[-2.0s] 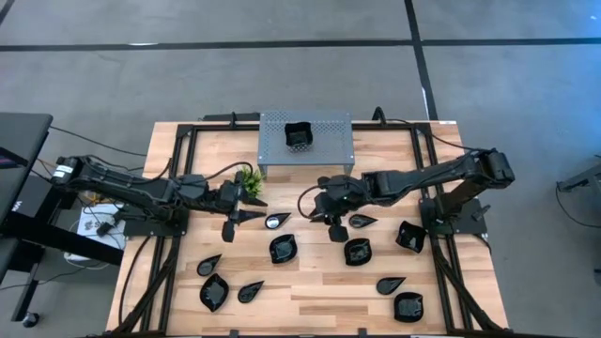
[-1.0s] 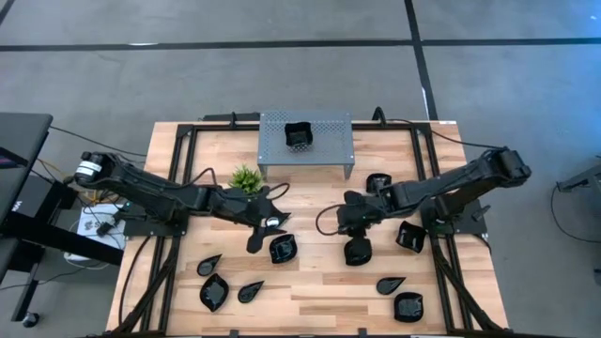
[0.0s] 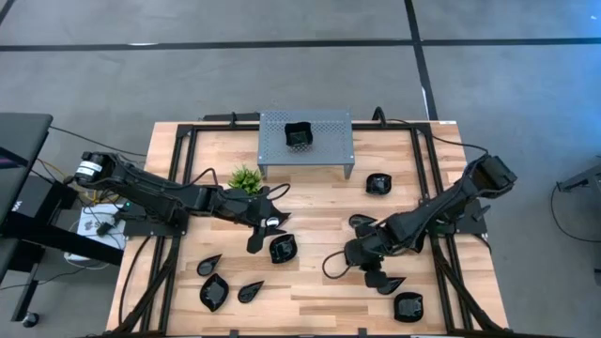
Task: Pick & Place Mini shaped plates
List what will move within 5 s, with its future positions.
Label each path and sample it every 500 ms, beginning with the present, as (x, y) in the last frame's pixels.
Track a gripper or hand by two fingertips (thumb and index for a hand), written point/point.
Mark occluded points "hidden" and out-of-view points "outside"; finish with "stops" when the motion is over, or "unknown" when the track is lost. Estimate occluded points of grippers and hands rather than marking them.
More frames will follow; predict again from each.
black leaf-shaped dish: (358, 252) (358, 252) (358, 252) (349, 216) (340, 181) (333, 151) (333, 143) (334, 135) stops
robot's left gripper: (288, 219)/(286, 232) (288, 219)/(286, 232) (288, 219)/(286, 232) (288, 219)/(286, 232) (288, 219)/(287, 232) (288, 219)/(287, 232) (288, 219)/(287, 232) (288, 219)/(287, 232) (286, 223)/(285, 235) (263, 235)/(266, 240) (268, 239)/(272, 245)
robot's right gripper: (361, 270)/(360, 266) (360, 267)/(359, 263) (359, 266)/(359, 265) (348, 268)/(348, 268) (335, 228)/(335, 228) (336, 157)/(336, 157) (334, 145)/(334, 145) (334, 146)/(334, 144) (329, 173)/(328, 167) (320, 213)/(319, 208) (315, 227)/(313, 219)

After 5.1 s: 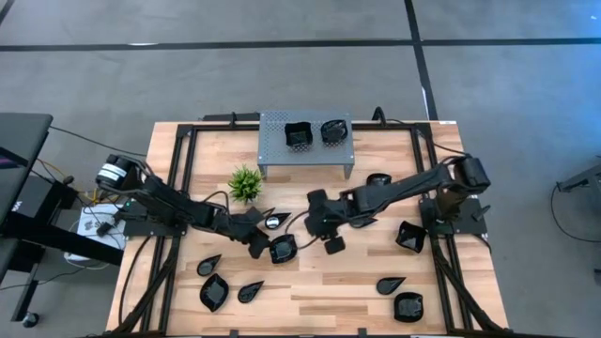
black leaf-shaped dish: (283, 249) (289, 253) (290, 254) (290, 254) (290, 251) (290, 246) (292, 241) (294, 239) (298, 236) (317, 220) (336, 161)
robot's left gripper: (269, 239)/(273, 245) (276, 242)/(278, 244) (278, 241)/(279, 242) (280, 244)/(283, 250) (285, 243)/(285, 244) (287, 236)/(287, 236) (290, 231)/(290, 231) (290, 229)/(291, 229) (290, 225)/(292, 227) (292, 223)/(294, 226) (294, 216)/(296, 219)
robot's right gripper: (313, 233)/(309, 223) (310, 238)/(304, 225) (310, 256)/(303, 246) (309, 256)/(303, 247) (308, 257)/(302, 248) (304, 258)/(298, 250) (301, 249)/(300, 248) (301, 247)/(301, 247) (303, 245)/(303, 245) (323, 229)/(323, 229) (349, 155)/(349, 155)

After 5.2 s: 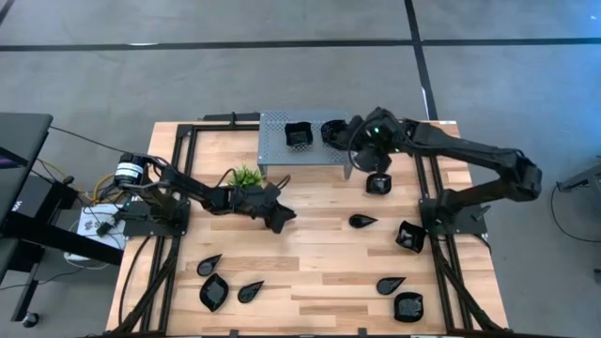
black leaf-shaped dish: (344, 138) (340, 131) (339, 131) (336, 128) (332, 128) stops
human hand: outside (407, 333)/(419, 326) (411, 336)/(425, 331) outside (407, 336)/(419, 334) outside outside (396, 331)/(402, 325) outside outside outside
robot's right gripper: (348, 149)/(348, 149) (345, 141)/(345, 141) (344, 142)/(344, 141) (338, 138)/(338, 138) (338, 137)/(338, 137) (341, 138)/(340, 137) (343, 137)/(341, 132) (347, 128)/(346, 123) (338, 139)/(336, 135) (336, 140)/(335, 136) (332, 139)/(331, 135)

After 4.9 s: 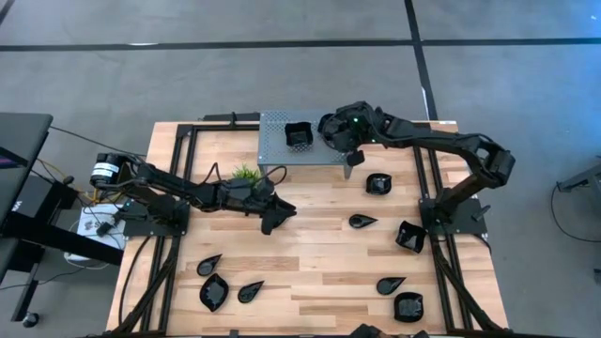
human hand: outside outside outside outside outside outside (410, 336)/(418, 328) (392, 331)/(403, 322) outside outside outside
robot's right gripper: (332, 140)/(332, 136) (333, 139)/(332, 135) (333, 138)/(333, 137) (333, 139)/(333, 137) (334, 139)/(333, 136) (334, 135)/(334, 135) (344, 133)/(344, 133) (340, 133)/(340, 133) (341, 134)/(340, 132) (334, 145)/(333, 142) (325, 175)/(324, 172)

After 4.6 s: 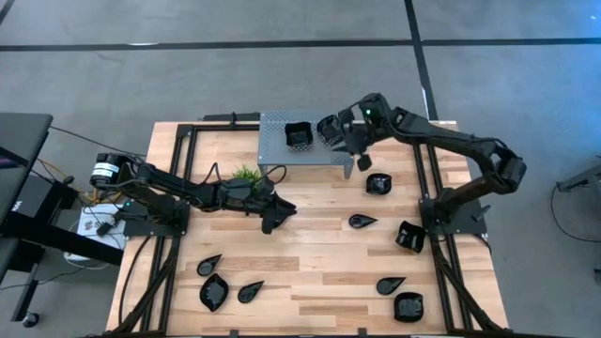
black rounded square dish: (378, 184) (378, 184) hidden hidden hidden hidden hidden hidden hidden (338, 147) (335, 138)
robot's left gripper: (296, 208)/(297, 213) (293, 215)/(292, 220) (290, 217)/(288, 223) stops
robot's right gripper: (331, 151)/(329, 148) (329, 179)/(328, 176) (359, 195)/(359, 192) (370, 203)/(370, 199) (373, 197)/(374, 189) (368, 194)/(369, 187) (369, 192)/(370, 186) (370, 190)/(370, 189) (360, 199)/(360, 199) (338, 162)/(338, 162) (333, 135)/(333, 134)

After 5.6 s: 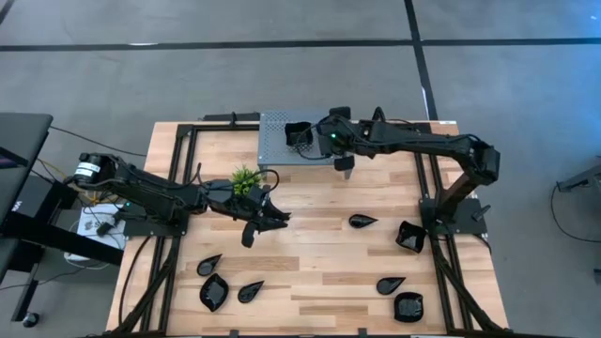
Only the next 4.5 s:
black teardrop dish: (276, 221) (276, 221) (276, 221) (276, 221) hidden hidden hidden hidden (278, 198) (262, 143)
robot's left gripper: (289, 220)/(288, 226) (288, 225)/(287, 231) (281, 230)/(281, 236) (282, 233)/(283, 238) (292, 220)/(294, 225) (286, 213)/(289, 217) (283, 216)/(287, 222) (285, 216)/(285, 217) (288, 195)/(288, 195) (277, 150)/(277, 150)
robot's right gripper: (330, 138)/(330, 134) (341, 175)/(340, 170) (338, 192)/(338, 187) stops

